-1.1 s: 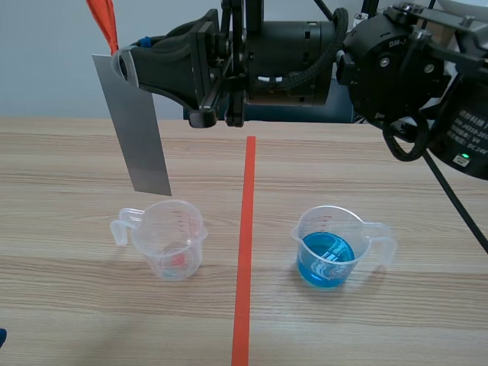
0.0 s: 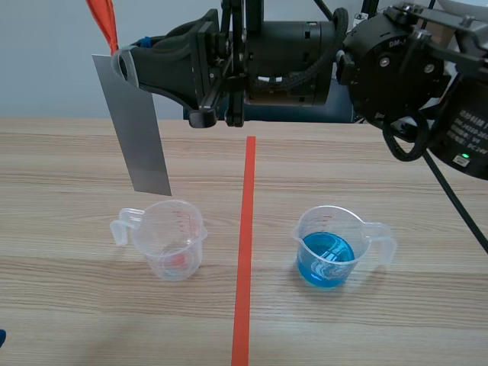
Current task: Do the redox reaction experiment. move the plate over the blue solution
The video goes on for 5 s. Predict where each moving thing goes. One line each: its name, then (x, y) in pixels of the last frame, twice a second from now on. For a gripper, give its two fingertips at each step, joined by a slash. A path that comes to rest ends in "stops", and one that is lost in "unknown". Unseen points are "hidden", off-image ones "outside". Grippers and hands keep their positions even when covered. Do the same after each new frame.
metal plate with orange tab: (132, 113) (149, 116) (166, 118) (240, 111) (313, 95) (338, 98) (357, 114) (364, 137) (367, 136) (369, 134) (372, 133)
robot's left gripper: (6, 344)/outside outside outside outside outside outside outside (63, 148)/(63, 148) (141, 158)/(141, 158) (195, 156)/(195, 156) (229, 155)/(229, 155)
robot's right gripper: (123, 54)/(124, 53) (124, 58)/(125, 57) (162, 63)/(163, 62) (243, 54)/(243, 54) (322, 34)/(322, 34) (356, 38)/(356, 38) (374, 63)/(374, 62) (379, 92)/(380, 91) (388, 85)/(388, 84) (392, 89)/(392, 88) (392, 88)/(392, 87)

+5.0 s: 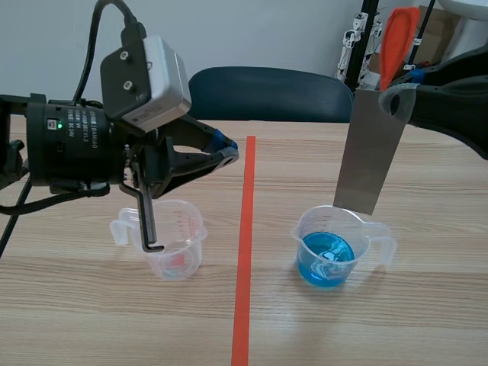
robot's left gripper: (229, 155)/(229, 155) (244, 165)/(244, 165) (274, 168)/(274, 168) (288, 173)/(288, 173) stops

